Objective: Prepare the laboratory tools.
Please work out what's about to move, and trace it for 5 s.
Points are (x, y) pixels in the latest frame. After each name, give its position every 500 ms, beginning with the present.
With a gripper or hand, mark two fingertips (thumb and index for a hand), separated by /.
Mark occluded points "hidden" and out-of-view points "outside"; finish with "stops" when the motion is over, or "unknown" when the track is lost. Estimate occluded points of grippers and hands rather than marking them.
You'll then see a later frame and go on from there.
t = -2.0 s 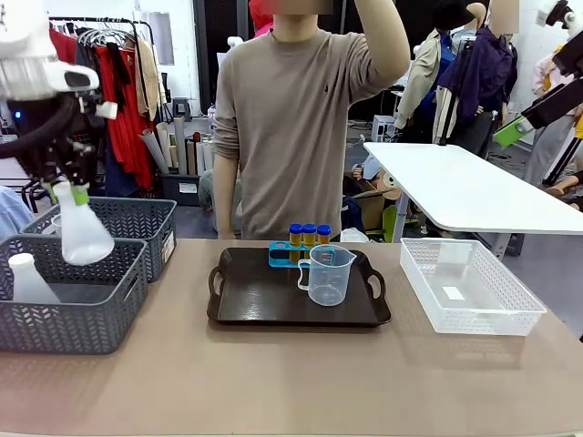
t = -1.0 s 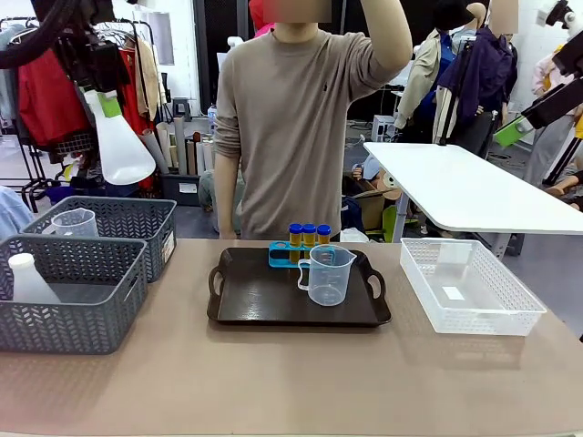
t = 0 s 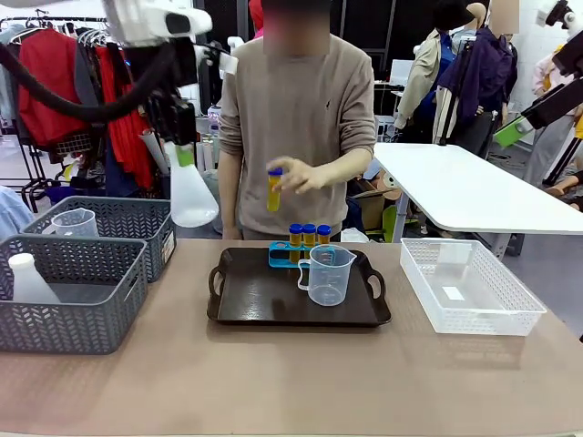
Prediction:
translucent white conical flask: (191, 187) (204, 200) (173, 185) (124, 187) (125, 186) (145, 199) (195, 231) (235, 251) (250, 253) (252, 262) (253, 270)
blue-capped test tube of yellow liquid: (274, 189) (280, 226) (281, 244) stops
human hand on the left: (240, 252)/(235, 264) (241, 252)/(236, 264) (242, 251)/(237, 263) (251, 249)/(246, 260) (254, 246)/(248, 258) (252, 243)/(247, 255) outside outside outside outside outside
human hand on the right: (279, 177)/(268, 168) (281, 208)/(272, 208) (287, 224)/(278, 228) (366, 226)/(380, 231) (359, 231)/(364, 239) (353, 235)/(358, 242) outside outside outside outside outside
robot's left gripper: (186, 167)/(176, 161) (201, 182)/(192, 176) (167, 167)/(157, 161) (119, 167)/(110, 160) (120, 167)/(110, 160) (125, 173)/(117, 166) (193, 214)/(190, 204) (234, 237)/(233, 227) (254, 239)/(254, 229) (256, 250)/(256, 241) (254, 259)/(254, 250)

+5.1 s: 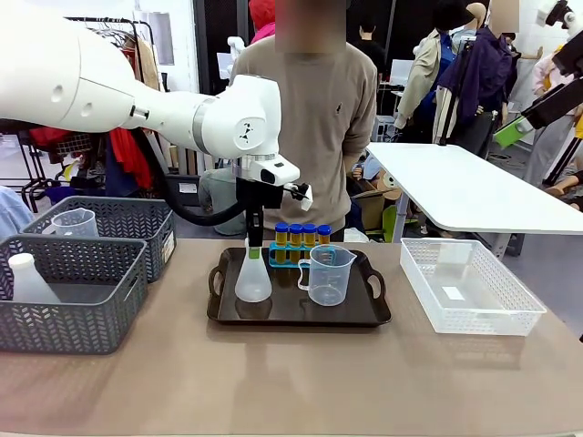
robot's left gripper: (254, 260)/(254, 250) (254, 263)/(254, 253) (254, 263)/(254, 245) (255, 254)/(254, 233) (252, 246)/(250, 226) (254, 247)/(251, 227) (253, 246)/(251, 227) (244, 214)/(239, 199) (229, 172)/(217, 162) (212, 145)/(195, 137) (201, 132)/(184, 122)

